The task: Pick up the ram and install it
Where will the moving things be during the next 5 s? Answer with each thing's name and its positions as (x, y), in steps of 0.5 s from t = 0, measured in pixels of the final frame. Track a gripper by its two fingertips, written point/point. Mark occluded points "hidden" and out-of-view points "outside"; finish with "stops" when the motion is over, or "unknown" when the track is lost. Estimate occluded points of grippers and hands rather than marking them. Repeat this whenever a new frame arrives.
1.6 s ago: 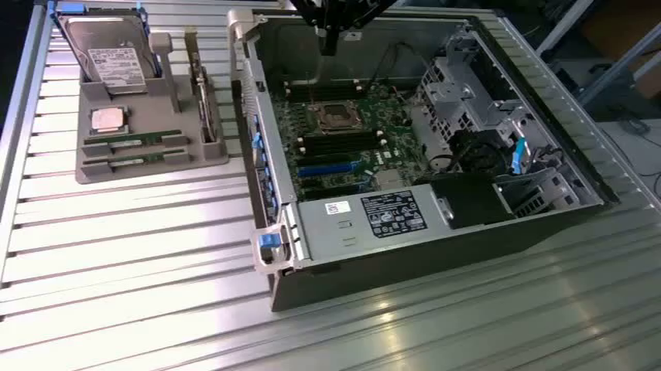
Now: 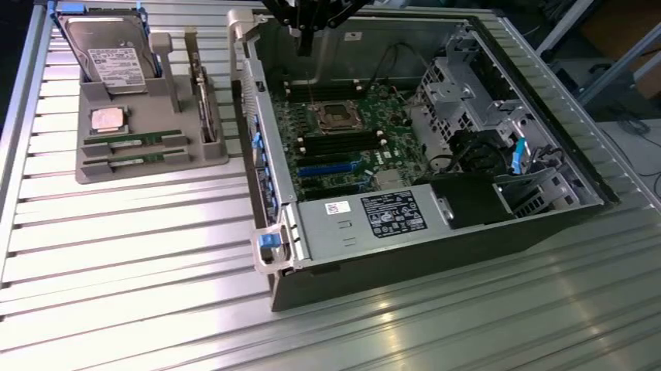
black robot gripper: (301, 56)/(308, 56) (296, 56)/(303, 56) (292, 56)/(299, 56) (287, 56)/(295, 56) (283, 56)/(290, 56) (275, 56)/(282, 56) (271, 55)/(278, 55) (267, 55)/(275, 55) (265, 55)/(272, 55) (258, 55)/(265, 55) (250, 56)/(257, 56)

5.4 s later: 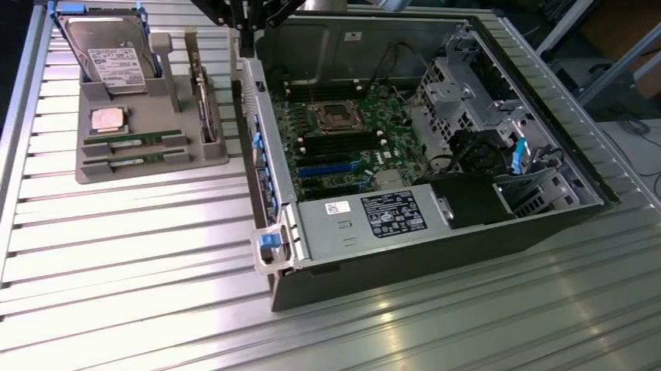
black robot gripper: (244, 57)/(251, 57) (238, 57)/(245, 57) (232, 57)/(239, 57) (226, 57)/(233, 57) (222, 57)/(229, 57) (218, 58)/(225, 58) (214, 58)/(221, 58) (210, 58)/(217, 58) (206, 58)/(213, 58) (202, 58)/(209, 58) (196, 58)/(203, 58)

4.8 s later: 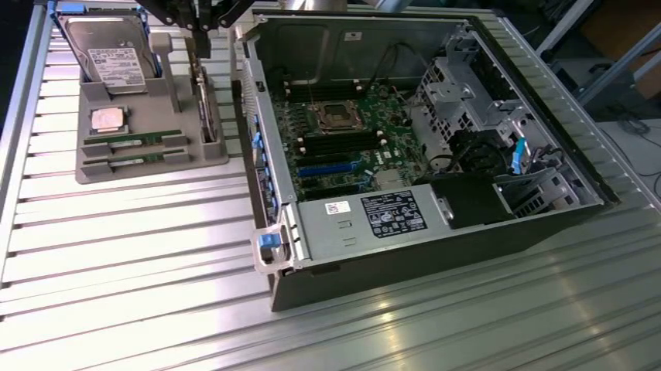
black robot gripper: (199, 58)/(207, 58) (191, 58)/(199, 58) (183, 58)/(191, 58) (176, 59)/(183, 59) (168, 59)/(175, 59) (159, 59)/(166, 59) (150, 59)/(157, 59) (141, 59)/(148, 59) (133, 59)/(140, 59) stops

